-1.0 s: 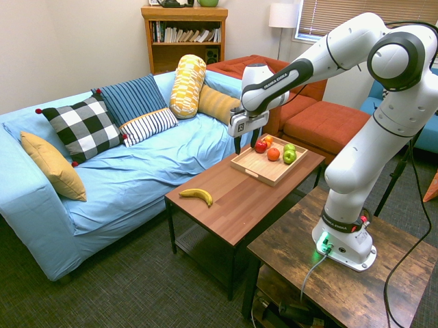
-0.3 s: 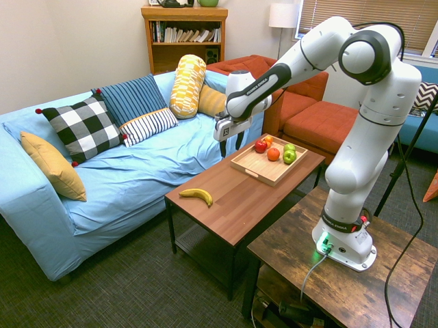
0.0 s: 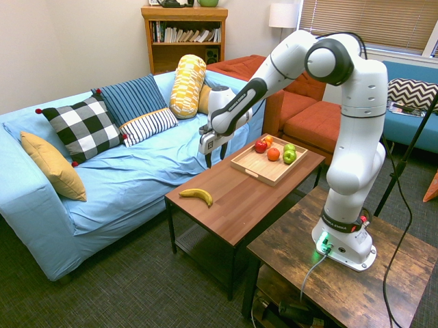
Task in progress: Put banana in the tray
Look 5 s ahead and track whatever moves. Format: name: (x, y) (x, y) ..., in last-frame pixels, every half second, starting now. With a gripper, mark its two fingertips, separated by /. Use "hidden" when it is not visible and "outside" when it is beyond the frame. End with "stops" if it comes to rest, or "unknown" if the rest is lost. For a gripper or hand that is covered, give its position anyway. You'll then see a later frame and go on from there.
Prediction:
yellow banana: (198, 195) (198, 195) (198, 195) (198, 195) (198, 195) (198, 195) (197, 182) (212, 157) (236, 146) (256, 148) (261, 157)
robot gripper: (209, 167)/(222, 159) (195, 181)/(207, 172) (187, 195)/(197, 185) (189, 200)/(199, 190) (191, 200)/(199, 191) (193, 198)/(199, 191) (194, 184)/(199, 178) (209, 159)/(215, 154) (233, 147)/(239, 144) (253, 149)/(259, 146) (258, 158)/(264, 155)

